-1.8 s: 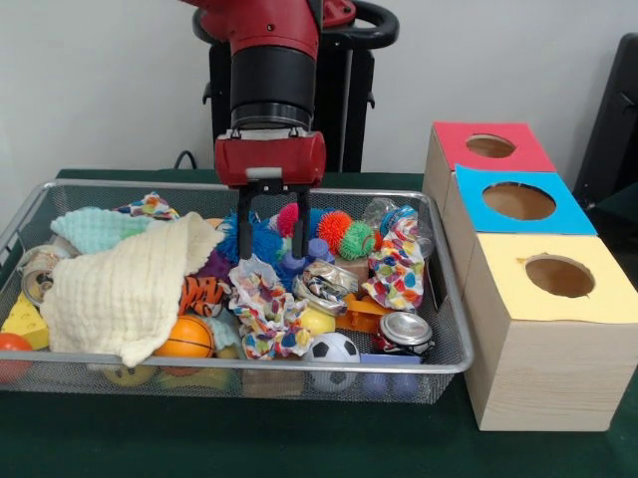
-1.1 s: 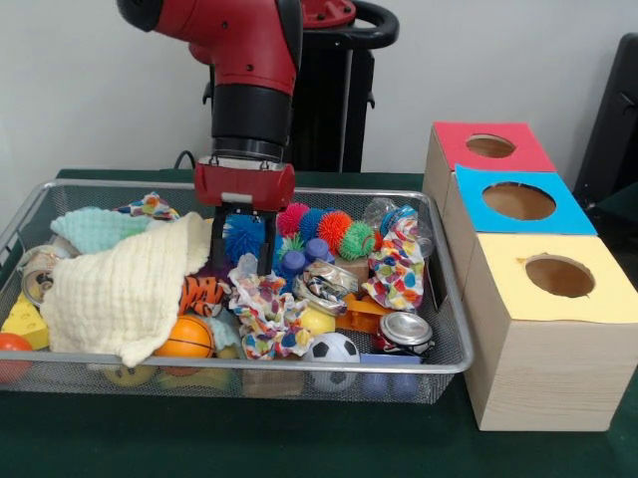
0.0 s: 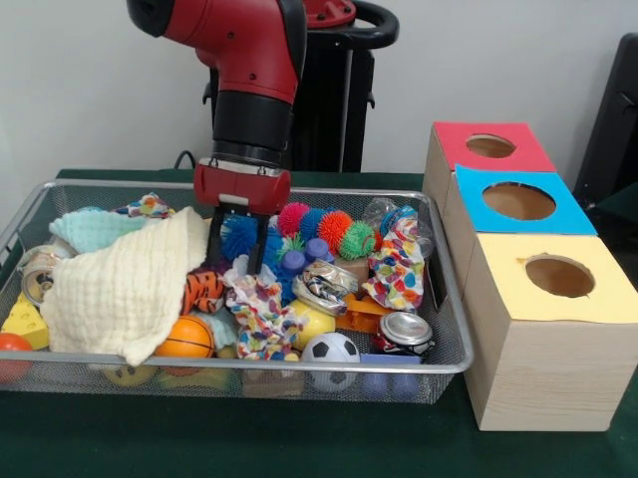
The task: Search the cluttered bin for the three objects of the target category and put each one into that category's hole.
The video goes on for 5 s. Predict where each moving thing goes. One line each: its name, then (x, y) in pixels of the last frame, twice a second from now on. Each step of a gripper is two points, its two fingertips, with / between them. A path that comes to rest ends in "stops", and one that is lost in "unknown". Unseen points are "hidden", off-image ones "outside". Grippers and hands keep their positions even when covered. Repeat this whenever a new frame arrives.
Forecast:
crumpled polka-dot paper: (261, 315) (258, 316) (257, 314) (266, 304) (262, 297) (238, 271) (309, 229) (312, 221) (306, 208) (311, 181) (331, 163)
gripper: (237, 267)/(215, 263) (224, 266)/(224, 266) (216, 263)/(216, 263) (247, 243)/(247, 243) (245, 217)/(245, 217) (241, 184)/(241, 184) (301, 117)/(301, 117) (309, 111)/(309, 111) (301, 107)/(301, 107) (312, 88)/(312, 88) (330, 70)/(330, 70)

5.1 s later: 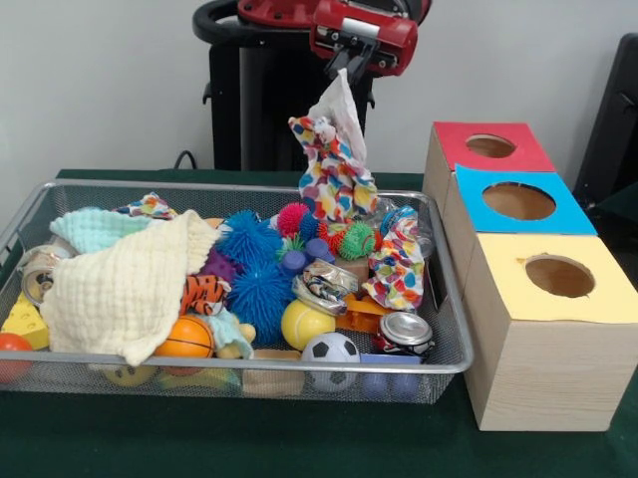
crumpled polka-dot paper: (335, 159) (350, 133) (375, 101) (436, 76) (453, 62) (439, 63) (436, 67) (450, 58) (476, 61) (490, 72) (482, 88)
gripper: (336, 65)/(336, 65) (349, 38)/(349, 38) (378, 2)/(378, 2) outside outside outside outside outside outside outside outside

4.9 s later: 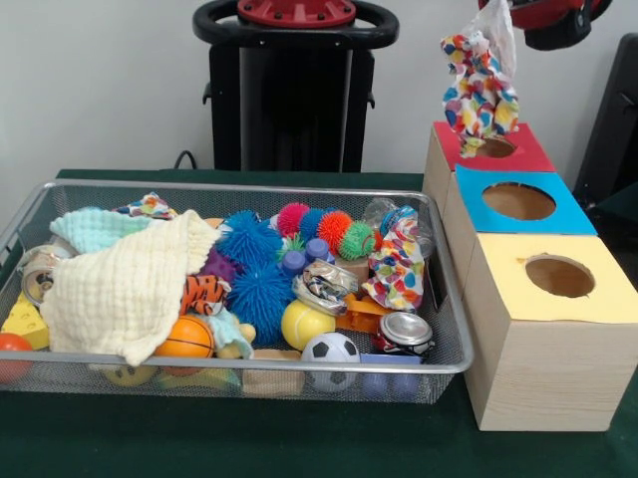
crumpled polka-dot paper: (482, 81) (482, 117) (474, 147) (486, 168) (511, 172) (523, 174) (529, 177) (538, 179) (537, 182) (545, 186) (545, 186)
gripper: outside (491, 28)/(491, 28) (491, 67)/(491, 67) (497, 91)/(497, 91) (549, 103)/(549, 103) (576, 111)/(576, 111) (583, 112)/(583, 112) (602, 119)/(602, 119) (595, 129)/(595, 129) (597, 139)/(597, 139) (594, 140)/(594, 140)

